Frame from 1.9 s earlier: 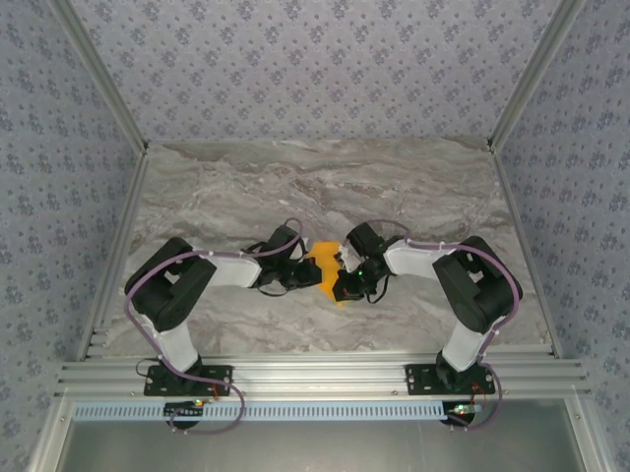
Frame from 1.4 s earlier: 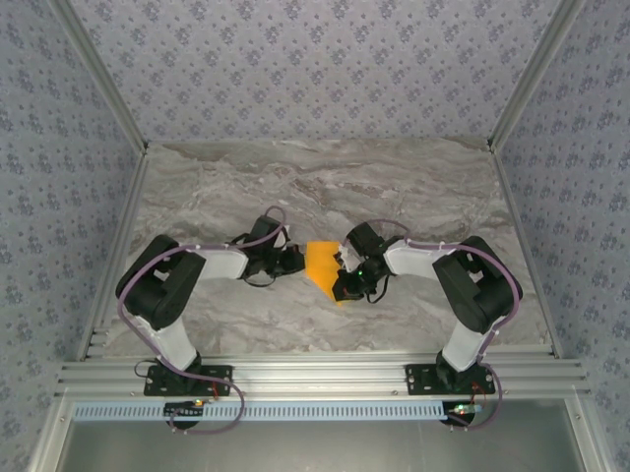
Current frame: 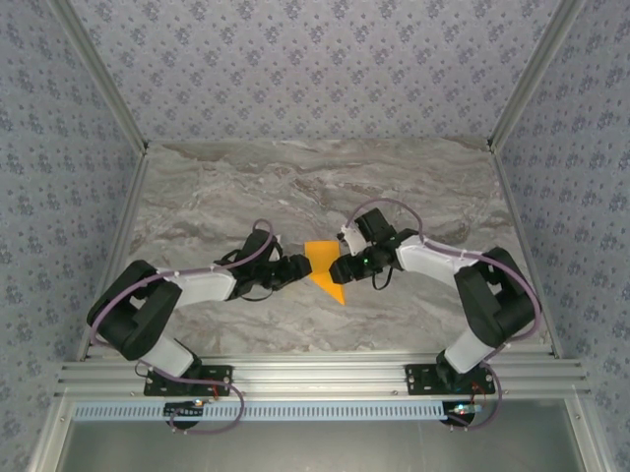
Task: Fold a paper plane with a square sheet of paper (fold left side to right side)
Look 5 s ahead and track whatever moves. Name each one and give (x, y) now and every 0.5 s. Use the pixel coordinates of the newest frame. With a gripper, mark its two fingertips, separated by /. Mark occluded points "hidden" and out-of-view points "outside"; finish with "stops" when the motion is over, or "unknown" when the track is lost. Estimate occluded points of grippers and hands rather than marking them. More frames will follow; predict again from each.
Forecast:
robot's left gripper: (296, 277)/(310, 270) (301, 278)/(316, 270) (311, 274)/(321, 268) (316, 267)/(324, 262) (317, 266)/(325, 261) (315, 268)/(323, 262) (313, 270)/(323, 264) (301, 264)/(315, 255) (301, 270)/(307, 266) (308, 274)/(315, 270) (315, 274)/(321, 270)
robot's right gripper: (332, 278)/(346, 273) (337, 272)/(338, 272) (337, 272)/(340, 271) (338, 275)/(352, 267) (329, 299)/(341, 289) (329, 291)/(338, 284) (332, 289)/(335, 287) (330, 293)/(331, 293) stops

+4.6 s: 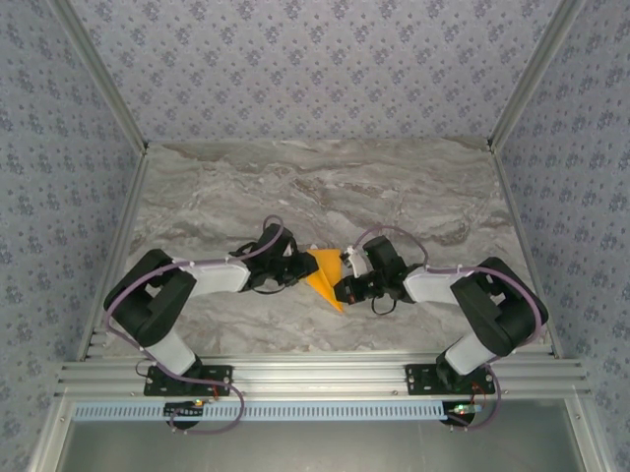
robot's left gripper: (310, 273)/(316, 268) (314, 275)/(321, 270) (314, 275)/(321, 270) (314, 275)/(321, 270) (314, 275)/(321, 270) (314, 275)/(321, 270) (314, 275)/(321, 270) (314, 275)/(321, 271) (314, 275)/(321, 271) (314, 275)/(321, 271) (328, 261)/(332, 258)
robot's right gripper: (332, 295)/(332, 295) (333, 296)/(333, 296) (333, 296)/(334, 296) (333, 281)/(340, 281) (326, 277)/(332, 278) (327, 278)/(327, 278) (334, 276)/(334, 276) (337, 278)/(338, 278) stops

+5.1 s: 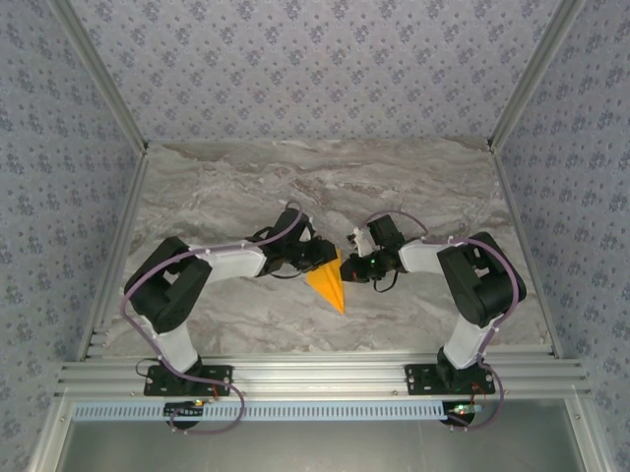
robot's left gripper: (332, 259)/(336, 257) (332, 266)/(336, 264) (327, 270)/(331, 268) stops
robot's right gripper: (338, 279)/(339, 279) (338, 279)/(339, 279) (338, 279)/(338, 279) (339, 272)/(345, 272) (327, 296)/(332, 296) (330, 302)/(335, 301) (331, 304)/(336, 304) (332, 308)/(337, 307) (336, 313)/(340, 313) (345, 322)/(346, 322) (334, 293)/(334, 293)

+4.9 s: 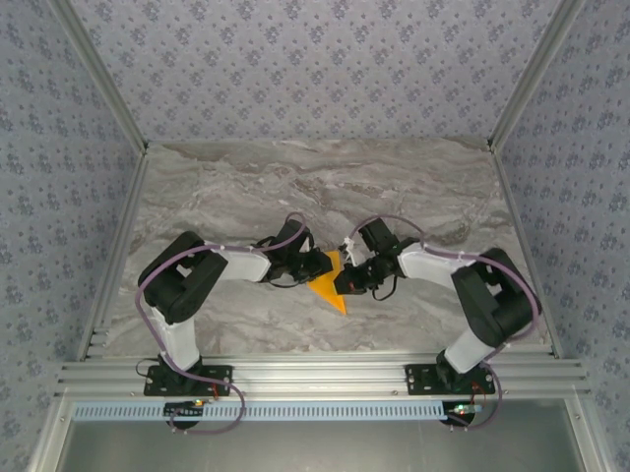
orange folded paper: (326, 275) (326, 275) (326, 275) (326, 275) (326, 275) (326, 275) (326, 275) (326, 275) (327, 275) (329, 272) (330, 258)
robot's left gripper: (327, 271)/(330, 269) (324, 270)/(328, 268) (330, 279)/(331, 279) (330, 282)/(330, 282) (321, 265)/(321, 265) (308, 246)/(308, 246) (292, 242)/(300, 238) (312, 272)/(321, 267) (322, 264)/(330, 260) (331, 254)/(331, 254) (331, 226)/(331, 226)
robot's right gripper: (333, 293)/(334, 293) (336, 296)/(337, 296) (337, 296)/(337, 296) (337, 297)/(337, 297) (337, 297)/(337, 297) (337, 297)/(337, 297) (334, 288)/(341, 288) (347, 273)/(362, 270) (354, 277)/(370, 275) (349, 277)/(368, 281) (343, 268)/(353, 274)

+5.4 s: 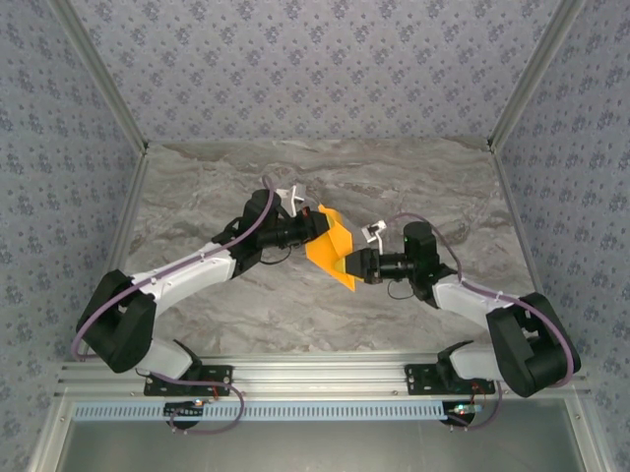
orange folded paper: (331, 247) (330, 247) (333, 252) (333, 256) (333, 256) (333, 249) (329, 247) (327, 257) (329, 264) (330, 271) (330, 274)
robot's left gripper: (332, 224)/(332, 224) (331, 224)/(331, 223) (325, 224)/(327, 223) (322, 236)/(331, 231) (333, 240)/(334, 239) (333, 227)/(333, 227) (325, 224)/(325, 224) (329, 241)/(329, 241) (331, 258)/(331, 258) stops
robot's right gripper: (334, 267)/(339, 272) (336, 266)/(338, 267) (339, 273)/(342, 273) (340, 274)/(343, 275) (340, 276)/(347, 277) (350, 262)/(357, 269) (354, 261)/(359, 265) (350, 270)/(357, 272) (347, 285)/(354, 287) (344, 294)/(351, 295) (345, 296)/(347, 296)

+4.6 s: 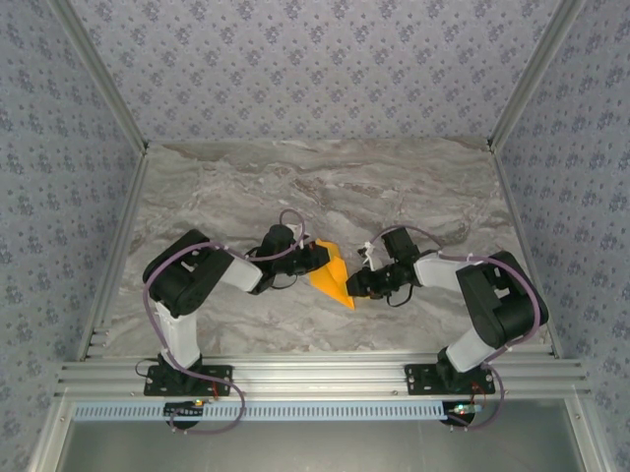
orange folded paper: (331, 272) (329, 274) (329, 275) (330, 275) (329, 275) (331, 268) (335, 257) (339, 245) (343, 246) (348, 246) (350, 247)
robot's left gripper: (332, 256)/(332, 256) (327, 260)/(327, 260) (327, 259)/(327, 259) (327, 259)/(327, 259) (327, 259)/(327, 259) (328, 259)/(328, 259) (331, 254)/(331, 254) (337, 226)/(337, 226) (341, 227)/(341, 227) (334, 233)/(341, 230) (277, 232)/(296, 230)
robot's right gripper: (343, 294)/(349, 295) (345, 297)/(346, 297) (346, 300)/(346, 300) (346, 290)/(354, 290) (331, 289)/(336, 290) (335, 300)/(340, 302) (352, 269)/(364, 275) (351, 261)/(359, 268) (344, 261)/(346, 264) (348, 264)/(349, 265) (362, 256)/(364, 255)

